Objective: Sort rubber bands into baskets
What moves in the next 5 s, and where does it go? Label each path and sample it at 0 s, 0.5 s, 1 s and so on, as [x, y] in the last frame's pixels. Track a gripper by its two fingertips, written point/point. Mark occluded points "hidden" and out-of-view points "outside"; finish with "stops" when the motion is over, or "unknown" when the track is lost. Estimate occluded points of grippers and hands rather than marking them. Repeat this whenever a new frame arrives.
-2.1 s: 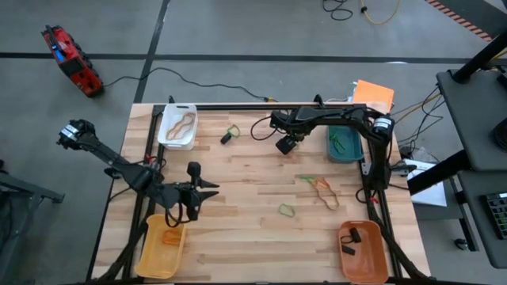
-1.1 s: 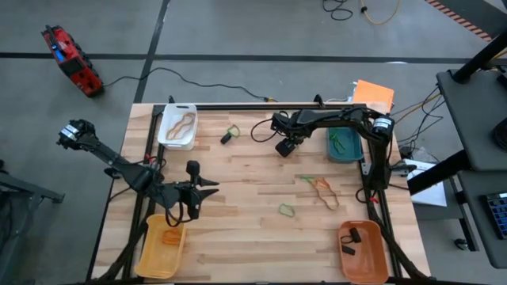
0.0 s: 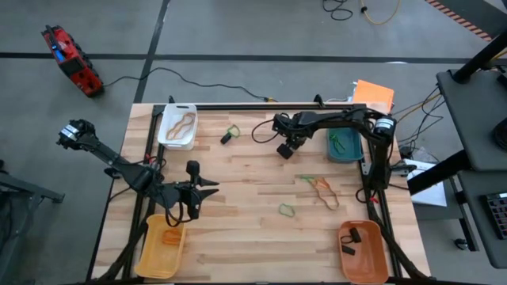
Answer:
robot's right gripper: [294, 144]/[294, 144] [292, 136]/[293, 136] [292, 143]/[294, 141] [291, 145]/[296, 140] [293, 146]/[293, 145] [292, 141]/[292, 141] [290, 168]/[290, 168] [305, 210]/[305, 210] [332, 179]/[332, 179] [335, 137]/[335, 137] [346, 130]/[348, 129]

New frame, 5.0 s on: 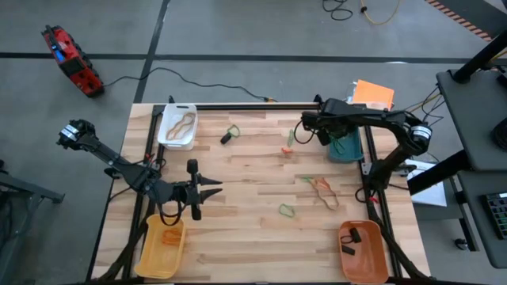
black rubber band: [226, 138] [226, 138] [226, 138] [226, 138] [226, 138] hidden hidden hidden hidden [265, 180] [268, 186]
robot's left gripper: [222, 184]/[223, 188] [222, 184]/[223, 189] [230, 197]/[229, 202] [242, 188]/[241, 193] [235, 157]/[236, 161] [222, 136]/[224, 139] [226, 133]/[229, 139] [222, 131]/[226, 139] [229, 141]/[229, 141] [264, 176]/[264, 176] [269, 183]/[269, 183]
robot's right gripper: [346, 130]/[348, 129] [329, 137]/[337, 133] [281, 185]/[284, 177] [281, 199]/[283, 192] [283, 198]/[284, 193] [283, 192]/[284, 189] [283, 192]/[284, 189] [284, 192]/[285, 189] [284, 192]/[285, 189] [278, 193]/[280, 188] [269, 200]/[272, 188]

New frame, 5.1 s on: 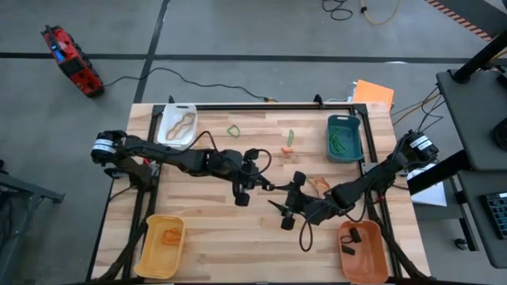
black rubber band: [269, 188] [271, 186] [272, 188] [275, 191] hidden hidden hidden hidden [359, 250] stops
robot's left gripper: [270, 183]/[270, 183] [272, 182]/[272, 182] [271, 183]/[271, 184] [269, 177]/[268, 185] [259, 166]/[259, 173] [255, 162]/[255, 170] [253, 170]/[252, 178] [252, 184]/[251, 192] [249, 182]/[249, 189] [247, 183]/[246, 190] [243, 190]/[243, 198]
robot's right gripper: [268, 200]/[272, 188] [267, 196]/[269, 188] [268, 189]/[268, 189] [284, 203]/[284, 203] [339, 240]/[339, 240] [357, 248]/[360, 246] [328, 230]/[331, 223] [303, 208]/[305, 200] [299, 190]/[302, 184] [291, 183]/[293, 178] [290, 200]/[293, 191]

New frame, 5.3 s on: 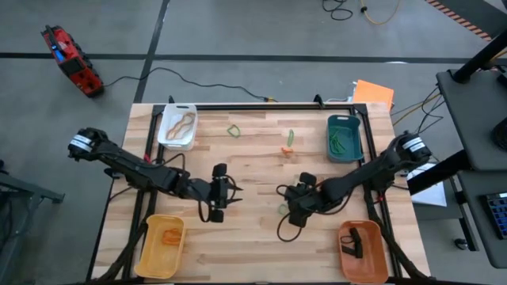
robot's right gripper: [289, 204]/[292, 195] [290, 210]/[292, 202] [289, 208]/[290, 206] [287, 205]/[287, 205] [289, 173]/[289, 173] [332, 133]/[332, 133] [347, 130]/[348, 129] [339, 132]/[347, 127] [338, 133]/[348, 126] [335, 132]/[346, 126] [334, 133]/[345, 127]

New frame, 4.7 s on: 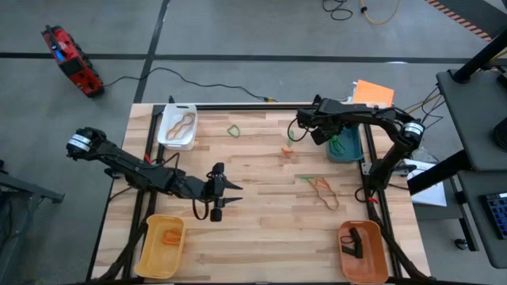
large tan rubber band: [326, 195] [326, 195] [326, 195] [326, 195] [326, 195] [326, 195] [323, 194] [304, 192] [284, 189] [261, 180] [253, 175]
orange rubber band: [322, 183] [322, 183] hidden hidden hidden hidden hidden hidden hidden hidden [286, 197]
robot's left gripper: [243, 190]/[243, 197] [243, 190]/[243, 197] [243, 190]/[243, 197] [243, 190]/[243, 197] [243, 190]/[243, 197] [243, 189]/[243, 197] [243, 189]/[243, 197] [243, 189]/[243, 197] [243, 189]/[243, 197] [245, 188]/[245, 196] [243, 173]/[245, 188]
robot's right gripper: [335, 133]/[346, 126] [331, 132]/[342, 127] [297, 153]/[306, 144] [294, 188]/[300, 177] [313, 201]/[320, 191] [320, 207]/[327, 198] [318, 206]/[322, 202] [315, 201]/[315, 201] [281, 188]/[281, 188] [260, 172]/[260, 172] [251, 168]/[251, 168]

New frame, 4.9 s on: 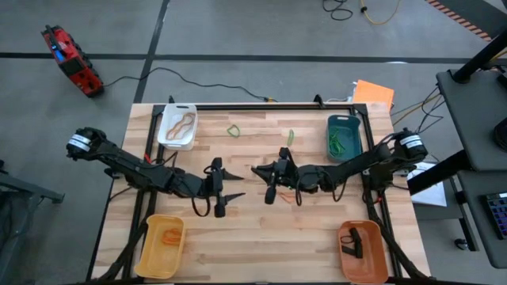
large tan rubber band: [253, 174] [251, 176] [250, 177] [250, 177] [251, 175] [249, 171] [237, 169] hidden hidden hidden [179, 131]
robot's left gripper: [244, 179]/[245, 192] [244, 173]/[247, 188] [250, 175]/[253, 189] [253, 184]/[254, 189] [253, 187]/[253, 187] [251, 184]/[251, 184] [238, 164]/[238, 164] [203, 126]/[203, 126] [183, 115]/[183, 115] [181, 115]/[183, 116] [175, 112]/[184, 116]
robot's right gripper: [252, 168]/[252, 168] [250, 168]/[250, 168] [250, 168]/[250, 168] [250, 168]/[250, 168] [250, 169]/[250, 167] [254, 169]/[259, 160] [259, 173]/[265, 162] stops

